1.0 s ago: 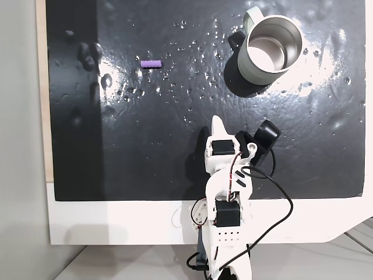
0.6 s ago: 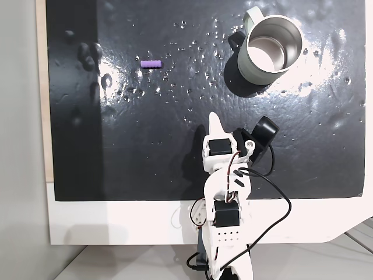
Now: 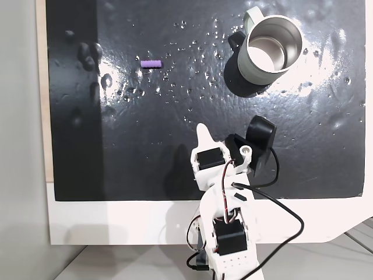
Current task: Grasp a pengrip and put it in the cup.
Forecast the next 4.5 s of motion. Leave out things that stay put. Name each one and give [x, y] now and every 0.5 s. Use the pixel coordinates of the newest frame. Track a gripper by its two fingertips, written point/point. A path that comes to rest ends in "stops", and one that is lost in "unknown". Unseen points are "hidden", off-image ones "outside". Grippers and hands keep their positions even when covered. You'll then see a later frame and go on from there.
purple pengrip: [151, 64] [151, 64] [151, 64] hidden hidden hidden hidden hidden [273, 42] [288, 44]
gripper: [203, 125]/[203, 125] [180, 97]/[179, 87] [165, 69]/[166, 38] [154, 68]/[154, 41] [151, 78]/[150, 54] [153, 76]/[153, 75] [141, 46]/[141, 45] [185, 35]/[186, 34] [279, 47]/[280, 46] [285, 48]/[311, 16]

